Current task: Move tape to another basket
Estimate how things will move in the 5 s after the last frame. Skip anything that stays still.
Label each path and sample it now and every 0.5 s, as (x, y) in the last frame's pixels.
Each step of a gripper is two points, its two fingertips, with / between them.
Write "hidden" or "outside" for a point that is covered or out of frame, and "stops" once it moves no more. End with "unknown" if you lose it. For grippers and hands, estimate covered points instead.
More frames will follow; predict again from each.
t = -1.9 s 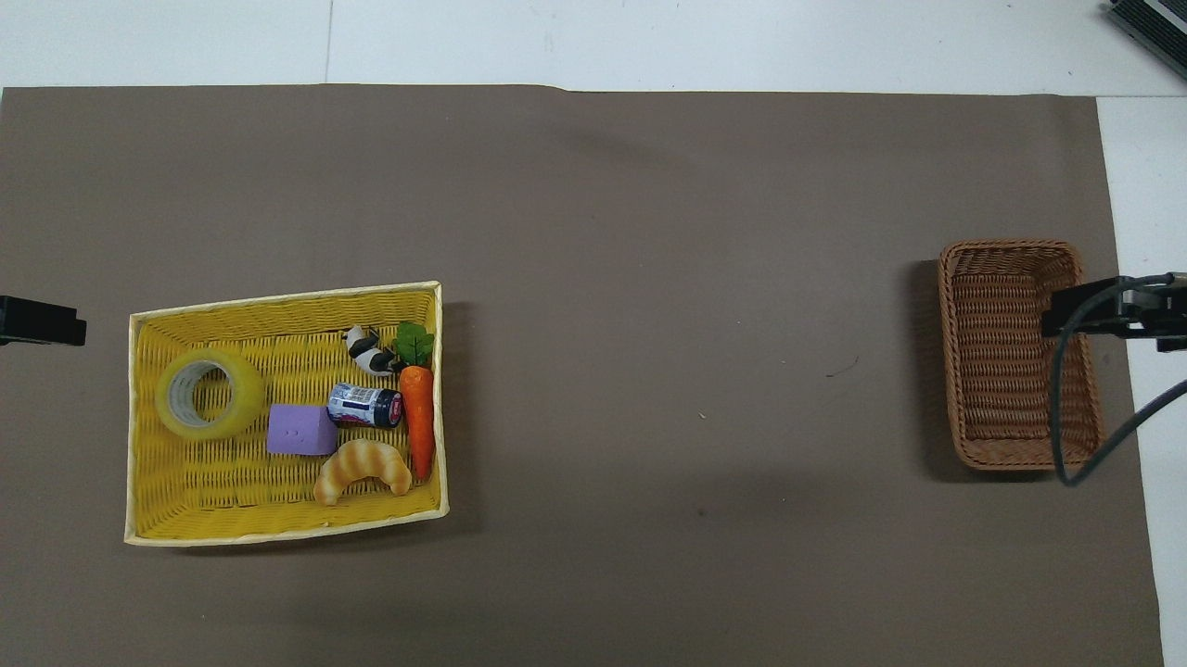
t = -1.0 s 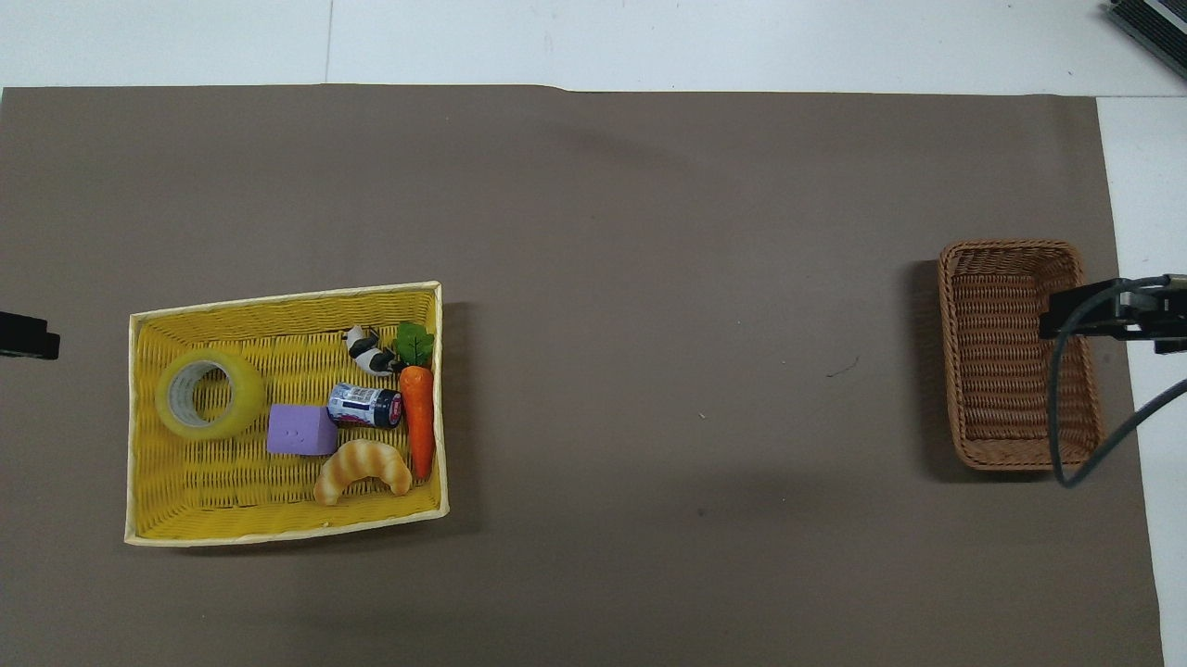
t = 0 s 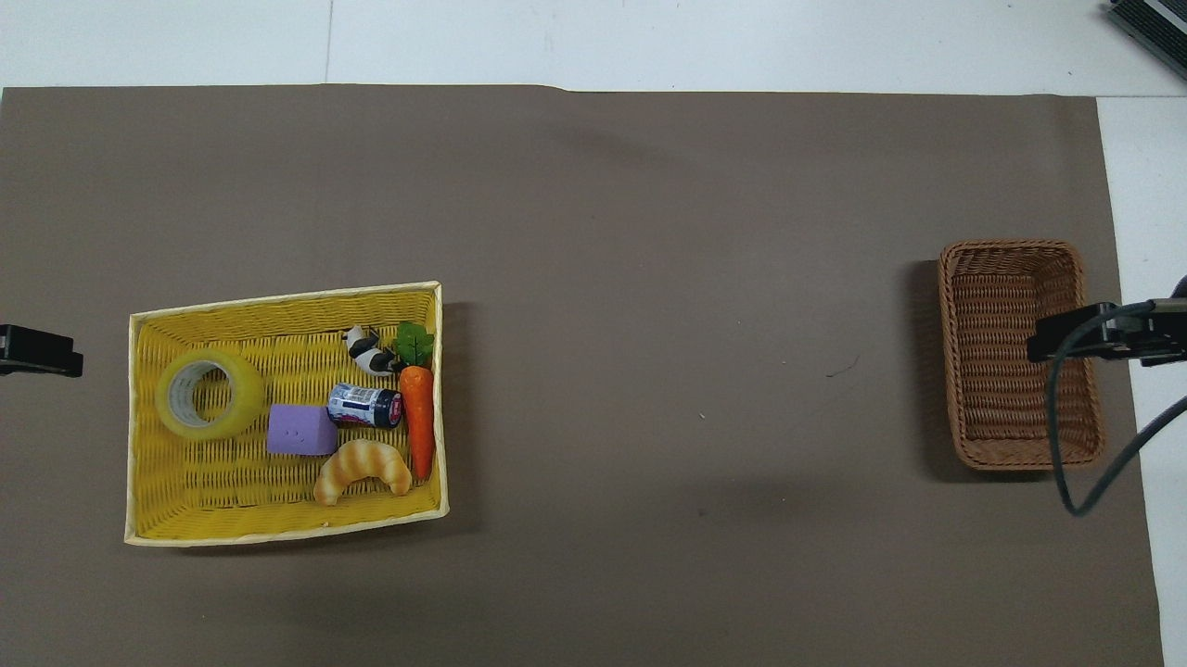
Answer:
yellow tape roll: (210, 393) (210, 393) (210, 393) (210, 393) (210, 393) (210, 393) (212, 393) (224, 395) (193, 366) (177, 309) (248, 292)
robot's left gripper: (69, 364)/outside (141, 389)/(59, 395) (196, 426)/(142, 432) (214, 435)/(166, 441) (207, 432)/(155, 441) (209, 419)/(163, 440) (217, 396)/(175, 430) (212, 418)/(200, 430) (166, 386)/(151, 398) (145, 324)/(127, 333) (193, 292)/(173, 298)
robot's right gripper: (1142, 353)/(1036, 349) (1142, 353)/(1036, 350) (1142, 354)/(1036, 350) (1142, 354)/(1036, 350) (1142, 354)/(1036, 350) (1142, 354)/(1036, 350) (1142, 354)/(1036, 350) (1142, 354)/(1037, 350) (1142, 354)/(1037, 350) (1115, 353)/(1011, 354) (1026, 358)/(941, 357)

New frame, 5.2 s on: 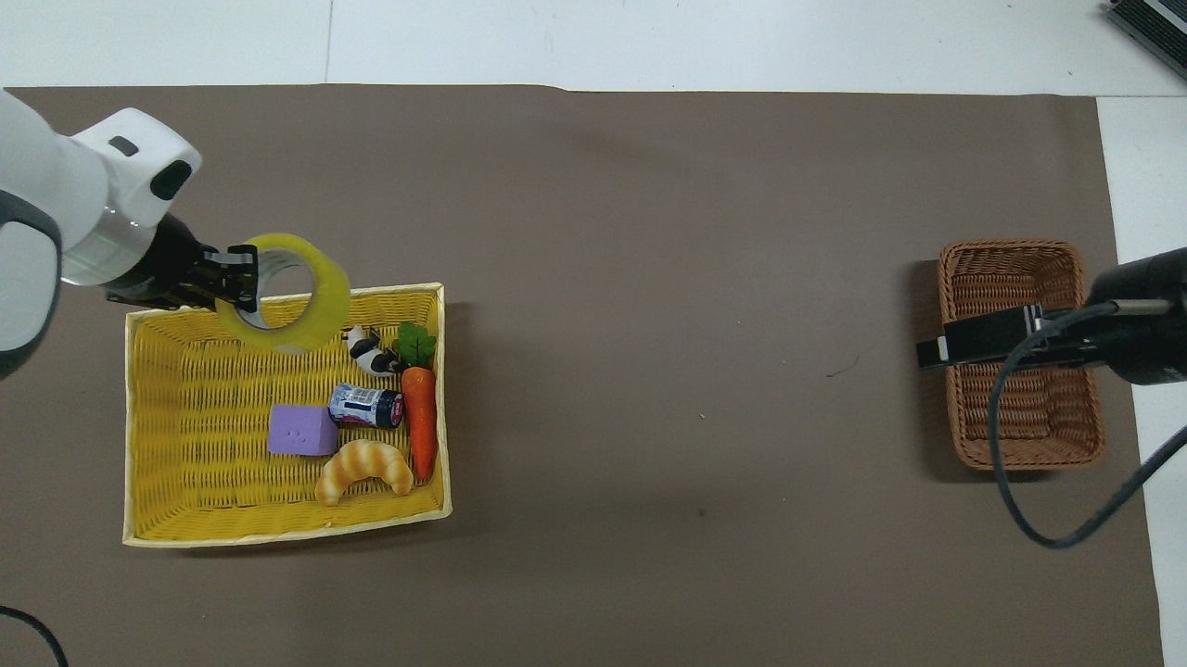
yellow tape roll: (282, 293) (423, 325) (552, 344) (633, 388) (671, 418) (716, 408) (742, 386) (762, 377) (789, 362) (880, 360) (987, 337)
robot's left gripper: (247, 300)/(226, 304) (380, 329)/(358, 332) (520, 350)/(499, 354) (603, 404)/(581, 405) (630, 412)/(608, 415) (679, 409)/(657, 413) (706, 391)/(683, 395) (722, 379)/(678, 388) (727, 367)/(632, 409) (524, 326)/(441, 373) (308, 311)/(217, 331)
robot's right gripper: (1004, 359)/(924, 356) (919, 373)/(844, 365) (826, 395)/(757, 383) (787, 394)/(725, 376) (787, 396)/(728, 378) (790, 395)/(733, 377) (779, 389)/(745, 380) (781, 389)/(762, 382) (792, 374)/(792, 374) (892, 382)/(892, 382) (977, 336)/(977, 336)

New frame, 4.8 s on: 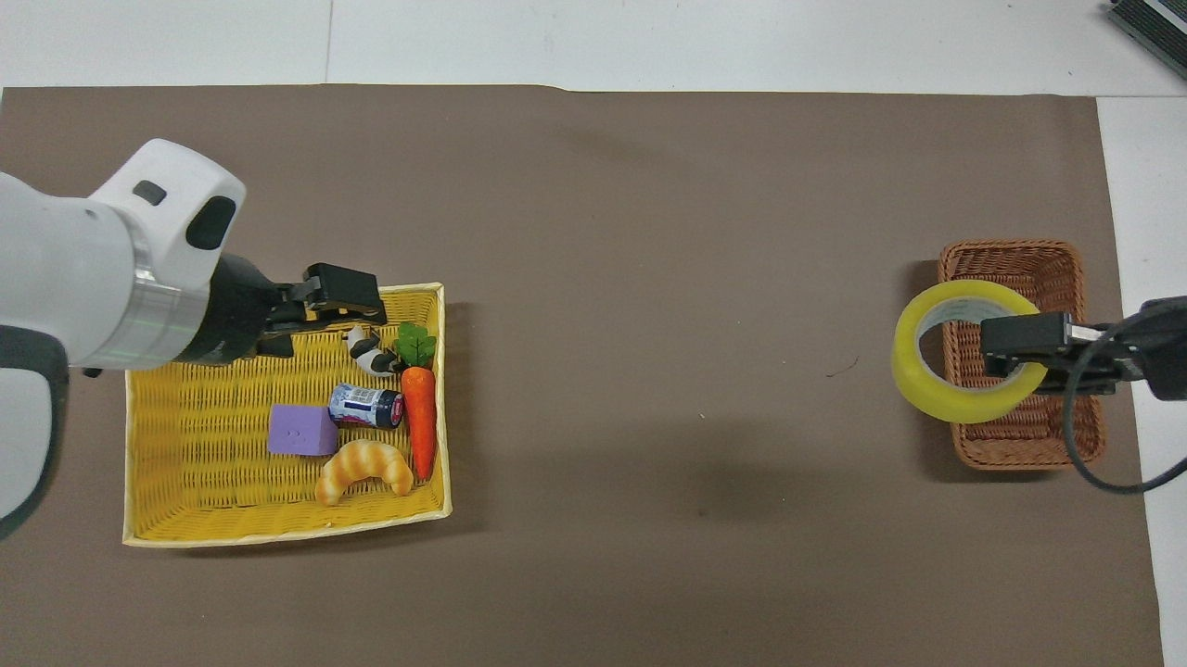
yellow tape roll: (968, 350) (1017, 318) (1027, 326) (1018, 334) (1009, 343) stops
robot's left gripper: (382, 312)/(298, 343) (198, 319)/(99, 322) (84, 343)/outside (81, 331)/outside stops
robot's right gripper: (964, 365)/(964, 365) (1019, 324)/(1019, 324) (1027, 333)/(1027, 333) (1018, 343)/(1018, 343) (1018, 350)/(1008, 345) (1057, 333)/(1020, 318) (1094, 281)/(1035, 275) (1078, 274)/(1000, 265) (994, 299)/(907, 280) (1006, 312)/(912, 289) (1133, 335)/(1025, 315)

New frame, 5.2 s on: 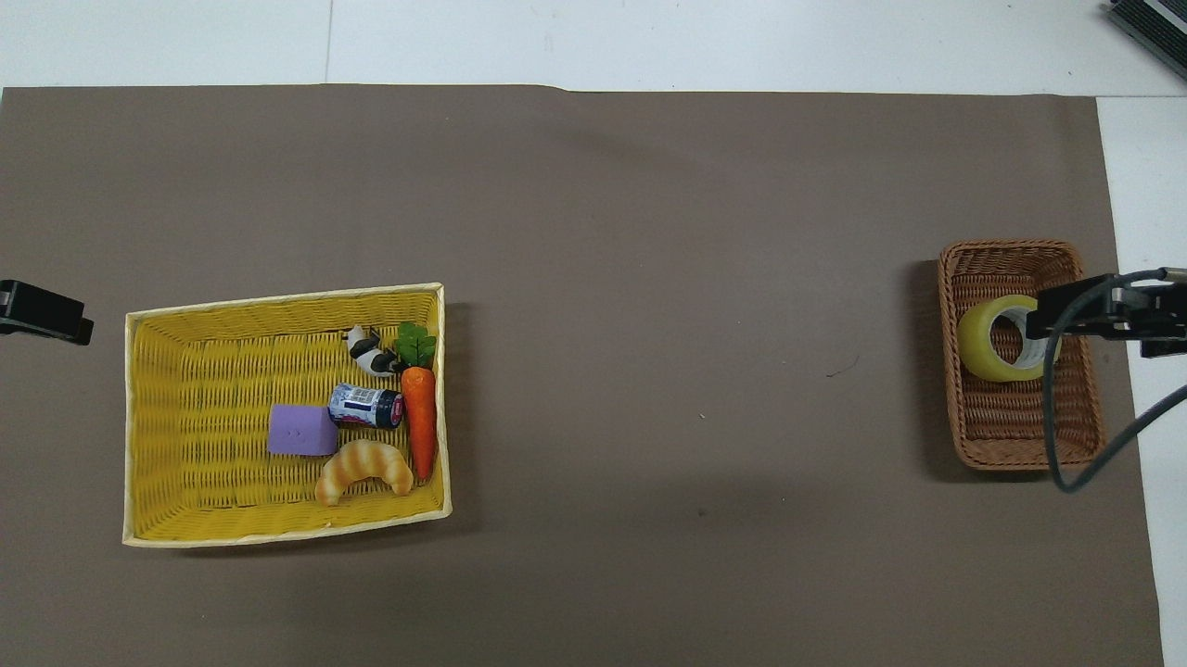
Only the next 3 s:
robot's right gripper: (1142, 343)/(1034, 326) outside/(1095, 350) outside/(1097, 319) (1185, 328)/(1081, 320) stops

